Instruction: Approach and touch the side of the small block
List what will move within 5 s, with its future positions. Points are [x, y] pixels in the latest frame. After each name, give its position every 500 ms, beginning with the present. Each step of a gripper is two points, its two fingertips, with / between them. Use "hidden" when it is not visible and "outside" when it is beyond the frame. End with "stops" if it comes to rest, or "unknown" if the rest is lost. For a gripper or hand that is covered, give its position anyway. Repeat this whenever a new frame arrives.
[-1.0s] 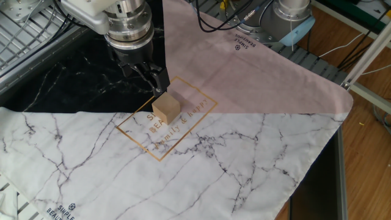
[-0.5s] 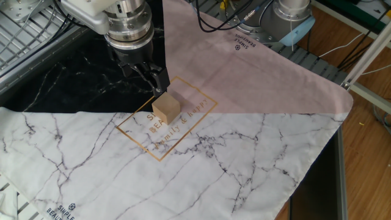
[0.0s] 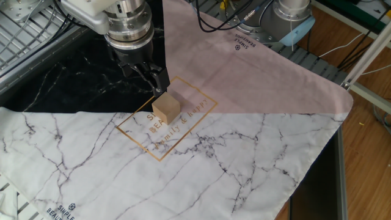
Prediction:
gripper: [156, 91]/[130, 73] [132, 90]/[132, 90] [120, 94]/[119, 94] [132, 100]/[132, 100] [143, 105]/[143, 105] [145, 99]/[145, 99] [150, 98]/[149, 98] [167, 93]/[167, 93] [180, 91]/[179, 90] [178, 92]/[178, 92] [186, 90]/[186, 90]

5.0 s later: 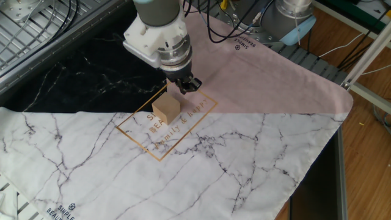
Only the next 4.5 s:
gripper: [186, 90]/[186, 90] [184, 92]/[184, 91] [178, 93]/[178, 93] [175, 95]/[175, 95] [175, 97]/[175, 96] [174, 96]/[173, 96] [172, 95]/[171, 95] [176, 94]/[176, 93] [174, 99]/[173, 98] [150, 114]/[149, 114]

